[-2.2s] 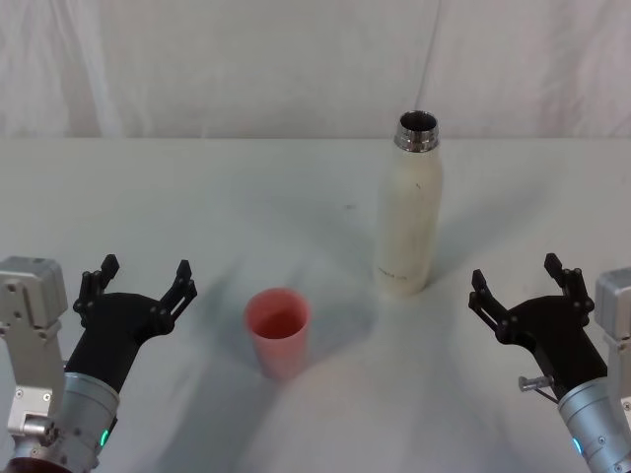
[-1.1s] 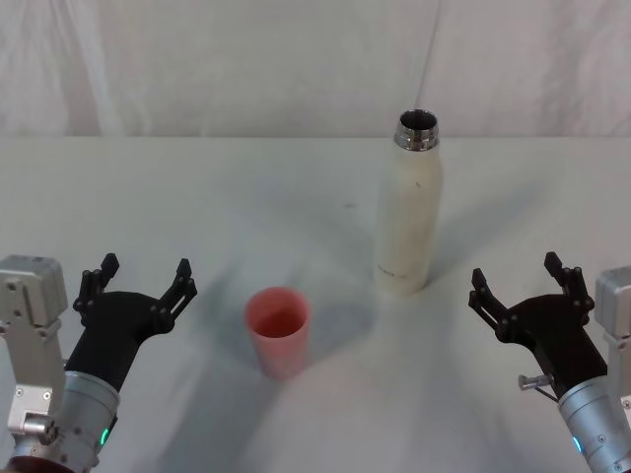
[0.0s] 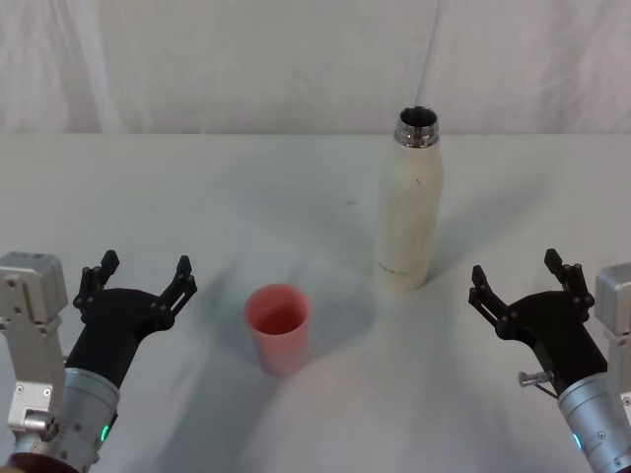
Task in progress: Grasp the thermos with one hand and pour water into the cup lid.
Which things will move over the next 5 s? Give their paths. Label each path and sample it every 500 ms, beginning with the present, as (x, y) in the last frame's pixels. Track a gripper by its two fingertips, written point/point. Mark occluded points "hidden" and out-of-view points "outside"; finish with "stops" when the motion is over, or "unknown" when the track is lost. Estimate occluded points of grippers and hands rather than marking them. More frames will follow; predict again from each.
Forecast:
robot's right gripper: (476, 265)/(545, 251) (462, 250)/(528, 235) (446, 235)/(509, 221) (428, 225)/(490, 210) (407, 220)/(468, 205) (393, 213)/(453, 197) (382, 207)/(441, 191) (374, 201)/(432, 186) (373, 198)/(430, 183) (368, 196)/(424, 180) (367, 200)/(423, 183)

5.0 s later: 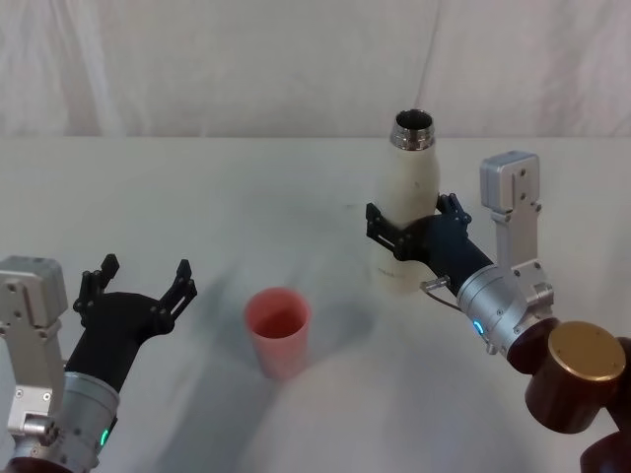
cream thermos bottle: (407, 205) (409, 202) (414, 180) (417, 174) (417, 173) (417, 174) (428, 188) (441, 204) (444, 217) (430, 221) (418, 224)
robot's right gripper: (367, 200)/(423, 183) (373, 196)/(426, 181) (375, 178)/(431, 161) (377, 174)/(433, 155) (377, 174)/(433, 156) (377, 175)/(433, 156) (388, 183)/(446, 161) (405, 200)/(465, 174) (401, 225)/(458, 187) (387, 239)/(438, 192) (379, 247)/(423, 195)

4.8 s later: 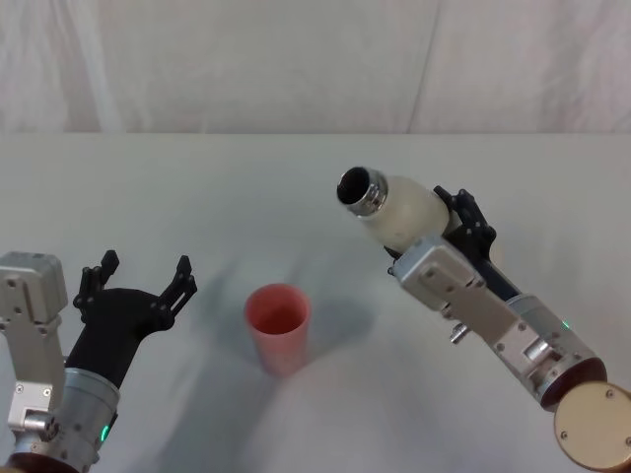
cream thermos bottle: (422, 222) (413, 228) (406, 235) (403, 242) (401, 242) (396, 241) (392, 242) (389, 239) (389, 234) (388, 227) (390, 223)
robot's right gripper: (380, 244)/(427, 193) (375, 252)/(414, 198) (371, 257)/(403, 203) (369, 265)/(391, 211) (369, 263)/(387, 210) (365, 263)/(380, 212) (362, 266)/(374, 215) (362, 264)/(370, 215) (362, 260)/(369, 211) (361, 252)/(368, 203) (364, 248)/(370, 199)

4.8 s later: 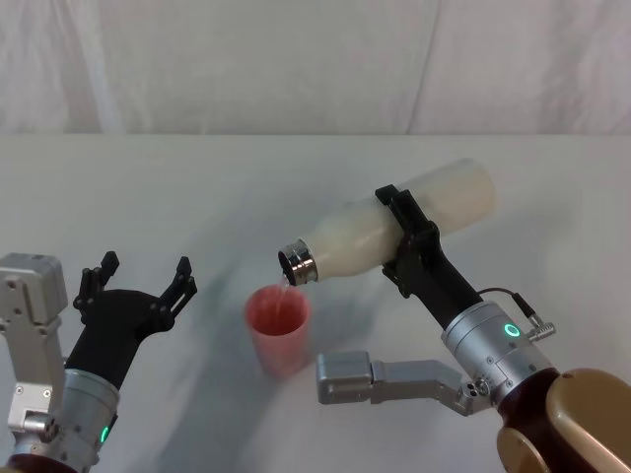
cream thermos bottle: (389, 223) (390, 223) (390, 223) (389, 220) (390, 220) (392, 218) (393, 218) (394, 219) (396, 216) (405, 198) (414, 190)
robot's right gripper: (363, 249)/(369, 200) (364, 249)/(369, 199) (363, 247)/(368, 197) (363, 247)/(368, 197) (363, 248)/(373, 195) (363, 246)/(379, 191) (363, 246)/(379, 192) (362, 246)/(378, 192) (363, 238)/(387, 182) (367, 217)/(413, 162) (373, 199)/(429, 153)

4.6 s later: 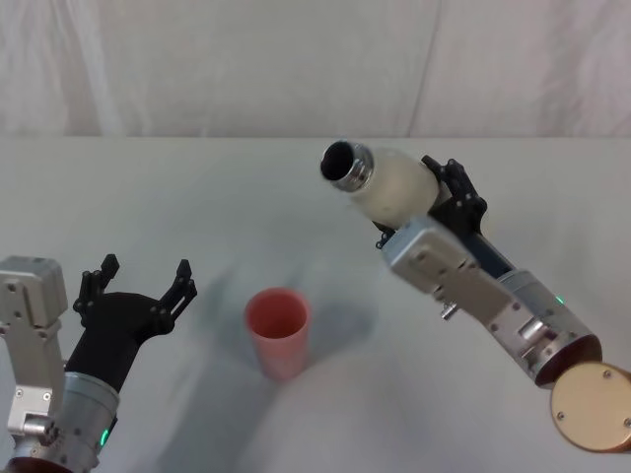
cream thermos bottle: (407, 194) (415, 188) (424, 183) (428, 186) (428, 191) (427, 190) (423, 192) (419, 193) (414, 195) (411, 198) (410, 202)
robot's right gripper: (368, 213)/(417, 159) (374, 196)/(432, 152) (384, 189)/(443, 157) (386, 192)/(443, 169) (387, 196)/(442, 175) (385, 192)/(439, 170) (384, 181)/(437, 163) (380, 187)/(433, 170) (376, 195)/(428, 178) (374, 198)/(426, 181) (373, 203)/(424, 186)

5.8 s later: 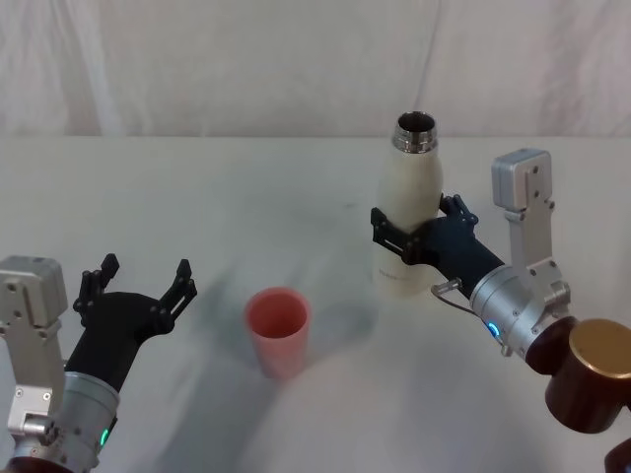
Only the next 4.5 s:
robot's right gripper: (372, 206)/(426, 187) (386, 213)/(441, 195) (401, 223)/(457, 205) (425, 233)/(486, 214) (448, 250)/(513, 232) (453, 267)/(518, 250) (450, 274)/(514, 257) stops

